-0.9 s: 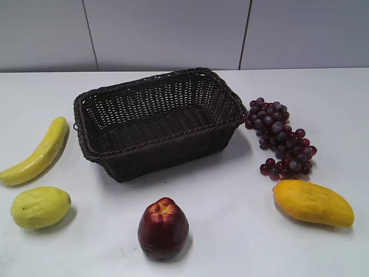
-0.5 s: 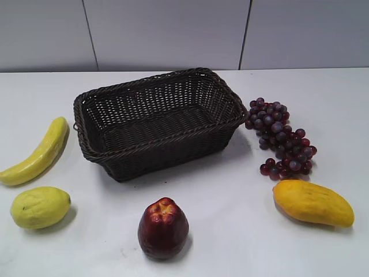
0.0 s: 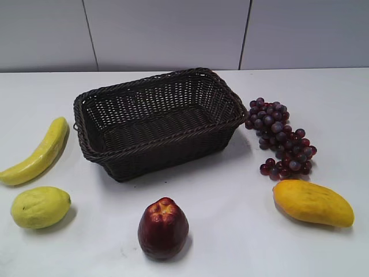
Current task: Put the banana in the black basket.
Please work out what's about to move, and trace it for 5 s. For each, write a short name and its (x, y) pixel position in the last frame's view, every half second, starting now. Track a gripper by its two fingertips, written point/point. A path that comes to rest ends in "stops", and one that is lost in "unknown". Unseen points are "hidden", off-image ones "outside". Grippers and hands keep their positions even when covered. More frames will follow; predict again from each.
yellow banana: (39, 156) (39, 156) (39, 156) (39, 156) (39, 156) (39, 156) (34, 148) (31, 108) (69, 45) (140, 60) (148, 97)
robot's left gripper: outside outside outside outside/(16, 133) (21, 148)/(52, 158) (34, 154)/(57, 161) (39, 157)/(53, 162) (14, 102)/(29, 110) (78, 29)/(93, 39) (151, 78)/(162, 89) (147, 90)/(169, 113)

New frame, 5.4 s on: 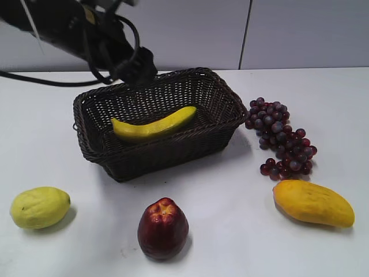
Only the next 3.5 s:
robot's left gripper: (117, 54)/(144, 76) outside outside outside outside outside outside outside

